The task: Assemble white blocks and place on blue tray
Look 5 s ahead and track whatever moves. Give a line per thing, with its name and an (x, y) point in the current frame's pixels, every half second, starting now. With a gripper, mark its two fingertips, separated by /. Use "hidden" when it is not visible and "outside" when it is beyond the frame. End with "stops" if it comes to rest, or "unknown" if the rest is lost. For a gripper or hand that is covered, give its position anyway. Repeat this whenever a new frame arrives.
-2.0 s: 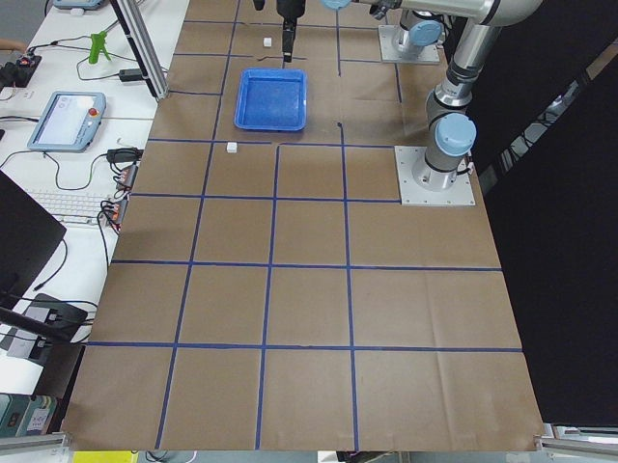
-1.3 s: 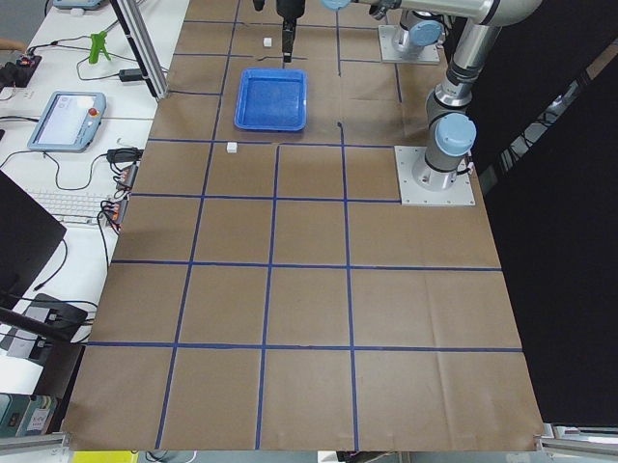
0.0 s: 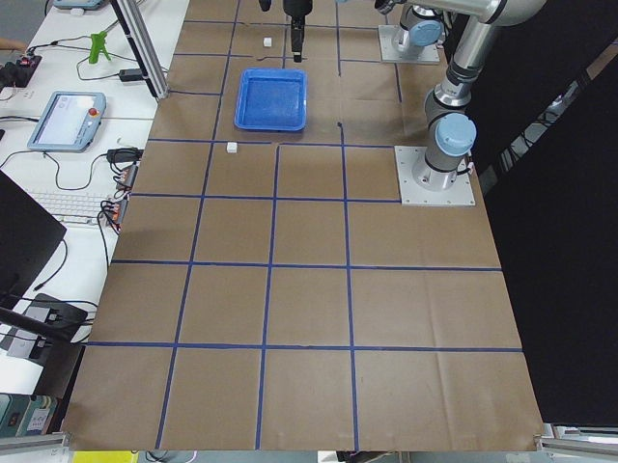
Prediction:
small white block: (232, 148) (232, 148) (232, 148) (232, 148) (232, 148) (232, 148) (232, 148) (237, 138) (244, 122) (252, 106) (267, 102)
robot's left gripper: (299, 64)/(301, 45) (283, 82)/(285, 63) (248, 115)/(250, 96) (240, 142)/(242, 123) (235, 153)/(238, 135) (231, 158)/(234, 140) (233, 157)/(235, 147) (231, 153)/(233, 146) (234, 136)/(239, 131) (248, 110)/(256, 108) (267, 101)/(275, 100)
robot's right gripper: outside outside outside outside outside (272, 10)/(252, 11) (275, 30)/(256, 30) (281, 40)/(262, 41) (281, 40)/(262, 40) (277, 41)/(263, 41) (272, 40)/(263, 40)

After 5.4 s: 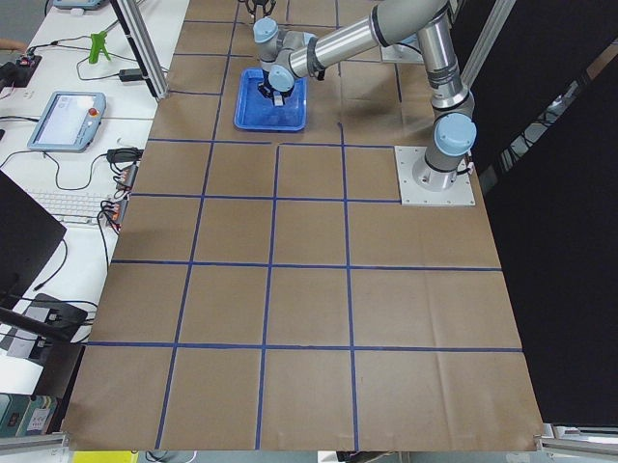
small white block: (260, 14) (266, 14) (270, 14) hidden hidden (275, 82) (276, 85) (276, 90) (277, 94) stops
robot's left gripper: (275, 103)/(283, 102) (276, 106)/(284, 105) (267, 99)/(286, 98) (266, 79)/(290, 77) (278, 51)/(304, 48) (283, 48)/(310, 41) (289, 53)/(304, 37) (295, 55)/(298, 36) (296, 61)/(297, 42) stops
robot's right gripper: (265, 30)/(257, 29) (269, 13)/(262, 13) (283, 20)/(275, 19) (284, 28)/(276, 28) (282, 48)/(274, 47) (281, 74)/(273, 73) (280, 89)/(272, 87) (282, 93)/(274, 91) (283, 94)/(274, 93) stops

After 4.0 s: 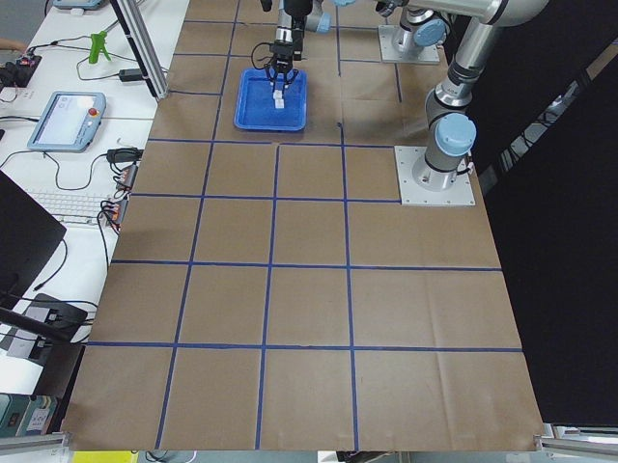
robot's right gripper: (283, 94)/(275, 93) (284, 96)/(276, 95) (286, 98)/(277, 96) (286, 98)/(278, 97) (286, 99)/(278, 97) (287, 99)/(278, 97) (287, 99)/(279, 97) (287, 99)/(279, 97) (288, 98)/(276, 96) (289, 95)/(270, 91) (284, 70)/(263, 65)

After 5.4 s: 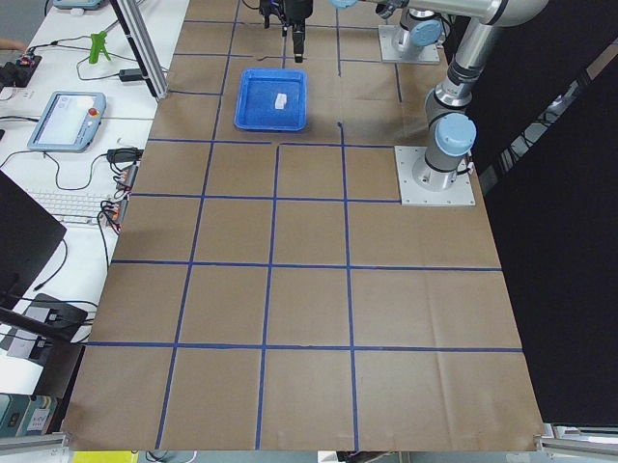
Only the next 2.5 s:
robot's right gripper: (284, 43)/(267, 36) (295, 12)/(288, 1) outside stops

